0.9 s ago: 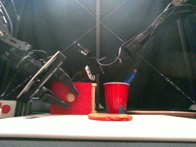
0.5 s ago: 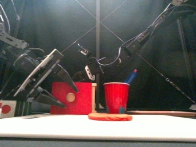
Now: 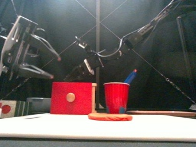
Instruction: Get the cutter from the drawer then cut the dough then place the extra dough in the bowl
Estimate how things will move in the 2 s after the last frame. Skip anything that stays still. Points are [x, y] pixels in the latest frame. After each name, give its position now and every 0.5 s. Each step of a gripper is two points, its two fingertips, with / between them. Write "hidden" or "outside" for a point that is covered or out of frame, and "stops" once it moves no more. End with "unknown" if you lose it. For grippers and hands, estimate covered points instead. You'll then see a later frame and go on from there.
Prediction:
robot's left gripper: [46, 80]/[57, 60] [58, 49]/[57, 32] [53, 38]/[50, 22] [53, 38]/[50, 22] [53, 40]/[50, 25]
robot's right gripper: [66, 78]/[66, 78] [72, 68]/[72, 68] [76, 73]/[78, 75] [78, 81]/[79, 82] [77, 86]/[79, 86]

